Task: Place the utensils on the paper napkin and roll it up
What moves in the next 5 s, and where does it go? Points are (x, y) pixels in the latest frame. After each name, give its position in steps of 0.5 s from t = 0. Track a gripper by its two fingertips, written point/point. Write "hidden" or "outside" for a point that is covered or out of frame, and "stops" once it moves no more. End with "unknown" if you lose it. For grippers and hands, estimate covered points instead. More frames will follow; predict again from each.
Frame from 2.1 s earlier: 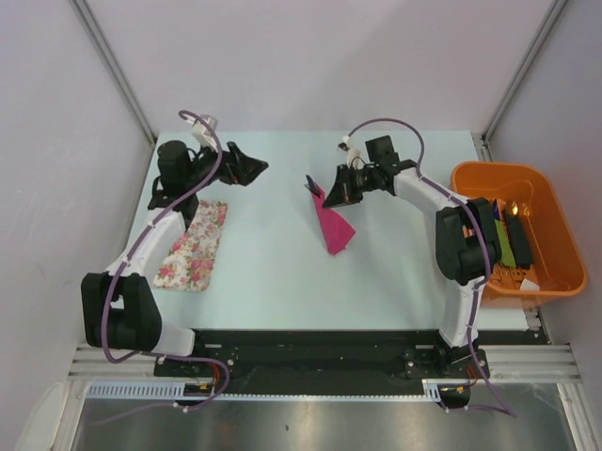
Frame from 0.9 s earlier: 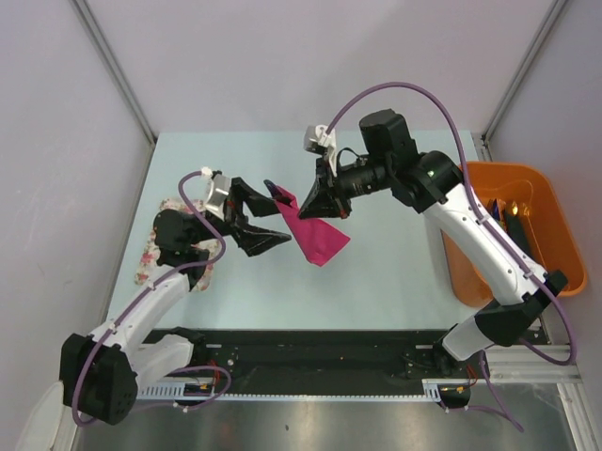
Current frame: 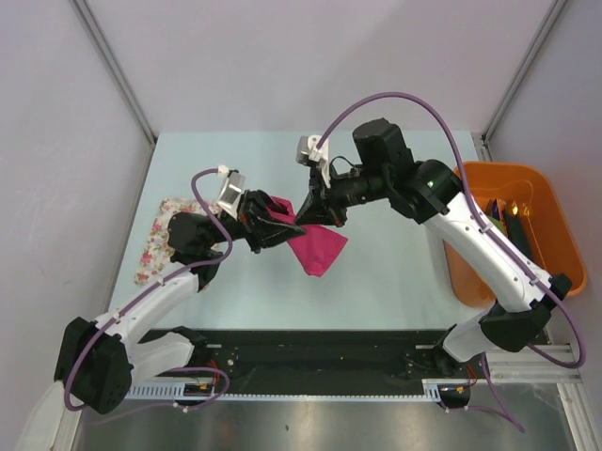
pink napkin roll with utensils: (310, 239) (311, 239) (307, 229) (306, 227) (306, 228) (304, 226) (303, 223) (311, 200) (304, 192) stops
robot's left gripper: (306, 227)/(306, 228) (307, 225)/(307, 226) (306, 217)/(306, 217) (306, 217)/(306, 217) (306, 215)/(306, 215) (309, 218)/(309, 218) (317, 218)/(317, 218) (314, 189)/(314, 189) (305, 180)/(305, 180) (309, 177)/(309, 177) (314, 183)/(314, 183)
robot's right gripper: (295, 221)/(295, 221) (313, 219)/(321, 195) (338, 236)/(341, 224) (337, 231)/(339, 223) (337, 234)/(337, 234) (331, 225)/(331, 225) (308, 234)/(308, 234) (339, 196)/(346, 189) (315, 210)/(327, 191) (301, 216)/(311, 197) (305, 214)/(308, 206)

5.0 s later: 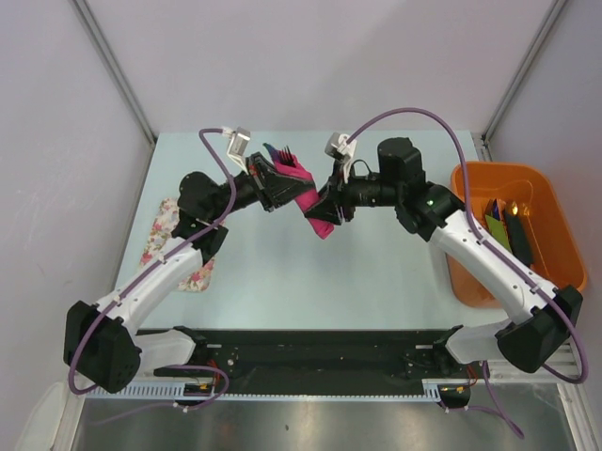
pink napkin roll with utensils: (304, 193) (305, 195) (307, 184) (307, 182) (307, 181) (305, 181) (302, 180) (302, 180) (305, 180) (303, 175) (298, 170)
robot's left gripper: (314, 182)/(314, 182) (315, 186)/(315, 190) (301, 176)/(307, 188) (309, 185)/(309, 188) (311, 184)/(312, 187) (315, 183)/(315, 187) (311, 183)/(311, 183) (312, 182)/(312, 182) (314, 182)/(314, 182) (313, 180)/(313, 180) (309, 171)/(309, 171)
robot's right gripper: (304, 214)/(307, 206) (307, 214)/(307, 214) (311, 202)/(311, 202) (309, 201)/(309, 201) (309, 200)/(309, 200) (306, 202)/(306, 202) (308, 217)/(313, 205) (323, 218)/(324, 214) (327, 217)/(329, 214) (332, 220)/(334, 216) (335, 205)/(339, 198)

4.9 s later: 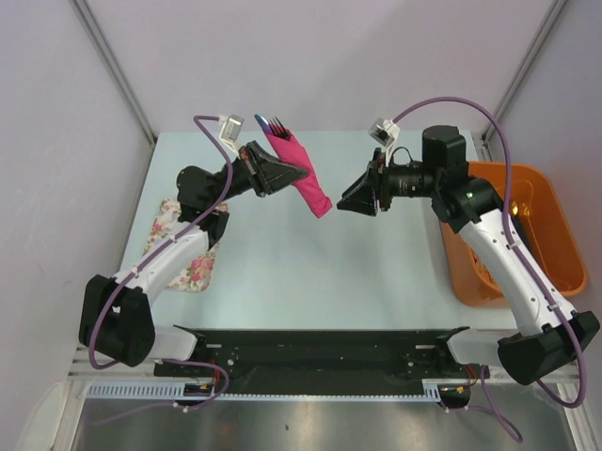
pink napkin roll with utensils: (298, 169) (300, 172) (304, 175) (304, 173) (309, 176) (311, 177) (312, 177) (313, 176) (343, 169) (431, 174) (493, 194)
robot's left gripper: (308, 170)/(308, 170) (312, 173)/(312, 173) (313, 177)/(313, 177) (312, 172)/(312, 172) (318, 178)/(318, 178) (321, 179)/(321, 179) (323, 180)/(323, 180) (323, 179)/(323, 179) (321, 172)/(321, 181) (312, 179)/(319, 197) (312, 191)/(318, 209)
robot's right gripper: (338, 205)/(342, 197) (332, 207)/(332, 206) (334, 214)/(334, 214) (335, 222)/(341, 212) (321, 199)/(328, 185) (312, 195)/(315, 188) (312, 201)/(317, 192) (316, 194)/(316, 193) (333, 187)/(333, 187) (418, 186)/(418, 186) (500, 207)/(500, 207)

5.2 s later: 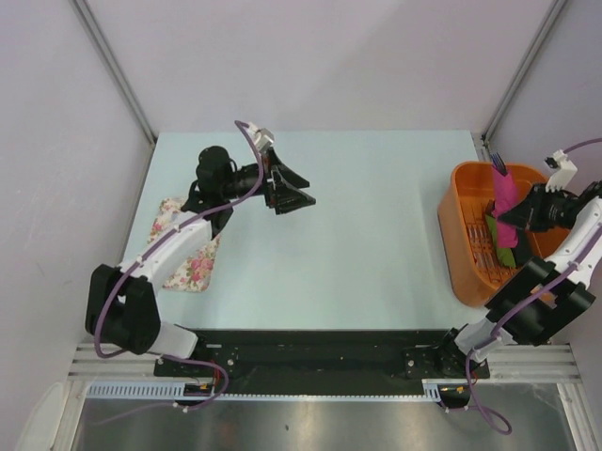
pink napkin roll with utensils: (506, 204) (489, 229) (481, 232) stops
robot's left gripper: (310, 184)/(315, 199) (284, 167)/(295, 178) (271, 178)/(284, 189) (271, 179)/(284, 190) (270, 178)/(283, 189) (270, 178)/(283, 189) (262, 176)/(276, 187) (262, 174)/(276, 186) (262, 175)/(276, 186) (262, 174)/(276, 185) (251, 173)/(267, 182)
robot's right gripper: (501, 218)/(501, 218) (487, 241)/(487, 241) (473, 243)/(473, 243) (470, 248)/(470, 248) (470, 247)/(470, 247) (475, 241)/(475, 241) (481, 237)/(481, 237) (476, 241)/(476, 241) (474, 241)/(479, 244) (473, 232)/(488, 236) (481, 211)/(500, 215)

